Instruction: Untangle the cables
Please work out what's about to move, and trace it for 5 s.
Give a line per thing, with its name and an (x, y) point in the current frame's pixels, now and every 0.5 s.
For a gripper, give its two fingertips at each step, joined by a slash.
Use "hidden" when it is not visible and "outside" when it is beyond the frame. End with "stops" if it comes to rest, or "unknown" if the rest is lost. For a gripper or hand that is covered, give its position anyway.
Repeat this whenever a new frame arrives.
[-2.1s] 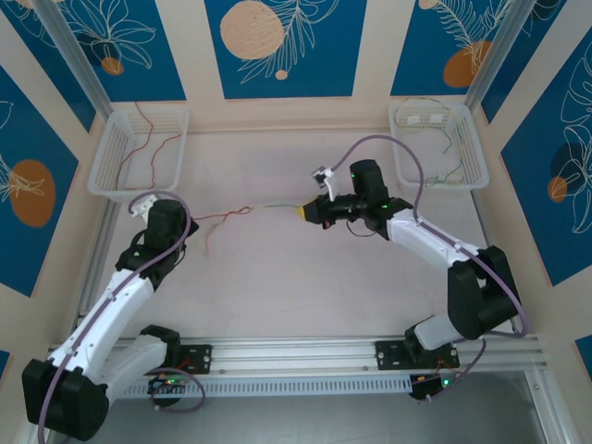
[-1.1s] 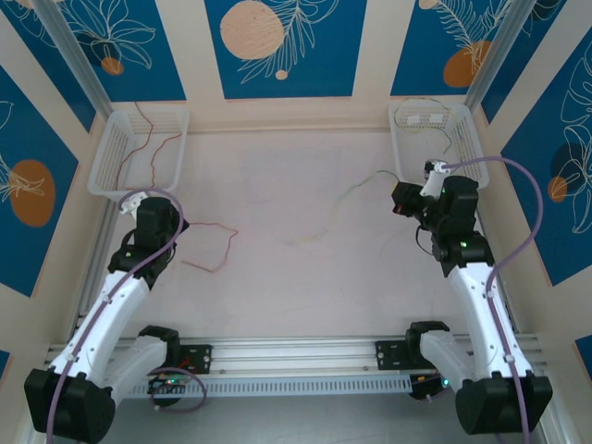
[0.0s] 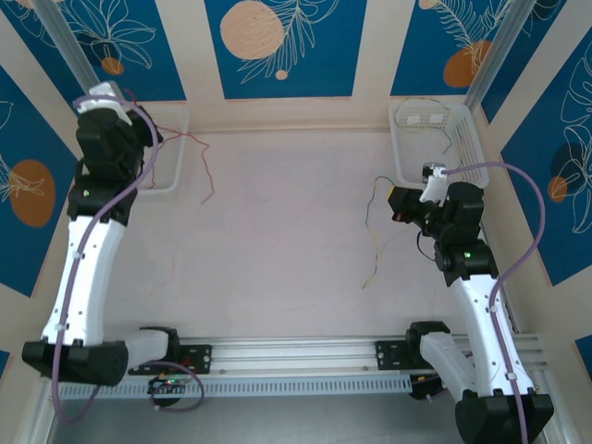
red cable: (195, 150) (145, 121) (150, 129) (164, 154) (155, 171) (152, 183) stops
green and yellow cable: (372, 225) (371, 227) (371, 229) (371, 230) (370, 230) (368, 230) (364, 223) (382, 176) (417, 154) (435, 156) (430, 146)
robot's left gripper: (138, 111)/(138, 111) (77, 56)/(77, 56) (101, 82)/(101, 82) (129, 140)/(130, 139) (98, 149)/(112, 142) (93, 134)/(118, 122) (168, 143)/(196, 138) (237, 191)/(262, 196) (244, 190)/(269, 196) (231, 197)/(258, 202) (232, 198)/(258, 203)
robot's right gripper: (391, 188)/(392, 188) (392, 190)/(392, 190) (392, 194)/(392, 194) (391, 195)/(392, 195) (389, 195)/(390, 195) (388, 195)/(388, 195) (380, 194)/(381, 194) (400, 136)/(400, 136) (462, 86)/(462, 86) (453, 95)/(453, 95) (452, 76)/(453, 76)

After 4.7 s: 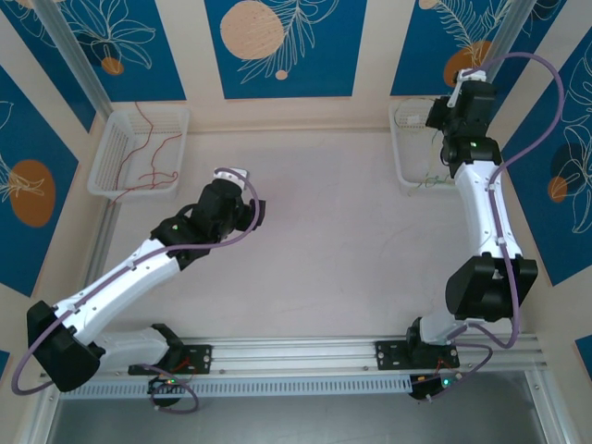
green and yellow cable: (432, 157) (429, 139) (422, 138) (415, 137) (415, 141) (410, 134) stops
robot's left gripper: (232, 198)/(258, 203) (231, 198)/(258, 203) (231, 198)/(257, 203) (227, 199)/(253, 204) (225, 202)/(252, 206) (218, 202)/(245, 205) (200, 198)/(227, 198) (199, 200)/(226, 199) (199, 203)/(226, 202) (199, 207)/(226, 206) (199, 209)/(225, 209)
robot's right gripper: (448, 101)/(448, 101) (459, 65)/(460, 65) (447, 58)/(447, 58) (428, 86)/(428, 86) (424, 110)/(438, 110) (419, 110)/(442, 114) (387, 107)/(407, 110) (357, 110)/(373, 117) (354, 120)/(368, 128) (355, 114)/(360, 118) (359, 117)/(359, 117)

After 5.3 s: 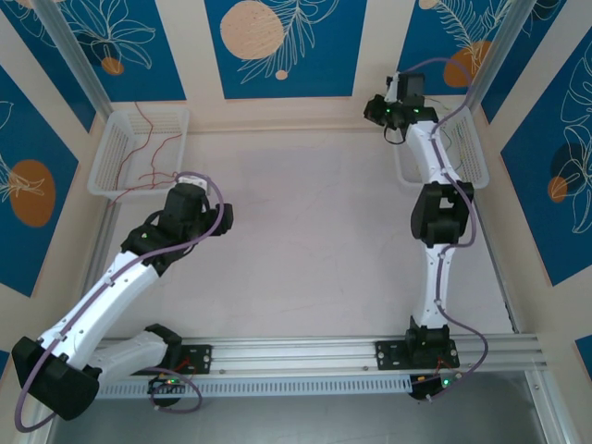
green and yellow cable: (411, 138) (421, 161) (418, 164) (417, 161) (416, 158) (414, 150) (411, 142) (409, 135) stops
robot's left gripper: (199, 210)/(225, 210) (202, 209)/(228, 208) (203, 208)/(229, 208) (203, 209)/(229, 208) (202, 208)/(228, 207) (200, 207)/(227, 206) (188, 208)/(215, 205) (155, 215)/(180, 204) (145, 194)/(168, 182) (148, 183)/(172, 172) (149, 173)/(173, 164)
robot's right gripper: (368, 110)/(368, 110) (402, 131)/(402, 131) (405, 153)/(405, 153) (405, 151)/(412, 152) (405, 150)/(415, 152) (421, 129)/(435, 134) (402, 151)/(414, 155) (370, 181)/(384, 181) (374, 201)/(390, 201) (381, 198)/(398, 198) (381, 202)/(398, 202)

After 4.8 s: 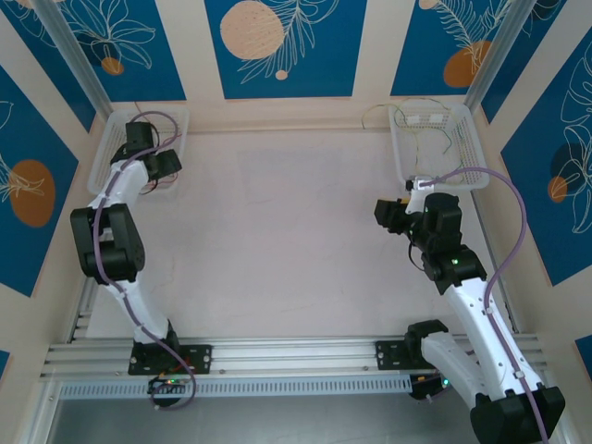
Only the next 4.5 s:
robot's left gripper: (150, 174)/(172, 165) (149, 191)/(170, 181) (161, 200)/(166, 197) (155, 186)/(160, 183) (153, 172)/(159, 169) (159, 173)/(166, 170) (145, 160)/(169, 151) (157, 230)/(191, 227) (162, 219)/(194, 215) (175, 213)/(207, 214)
robot's right gripper: (381, 200)/(398, 200) (380, 201)/(397, 201) (381, 200)/(399, 200) (382, 200)/(400, 200) (382, 202)/(400, 202) (384, 200)/(402, 200) (380, 199)/(404, 199) (385, 225)/(414, 226) (383, 213)/(409, 212) (382, 198)/(407, 198)

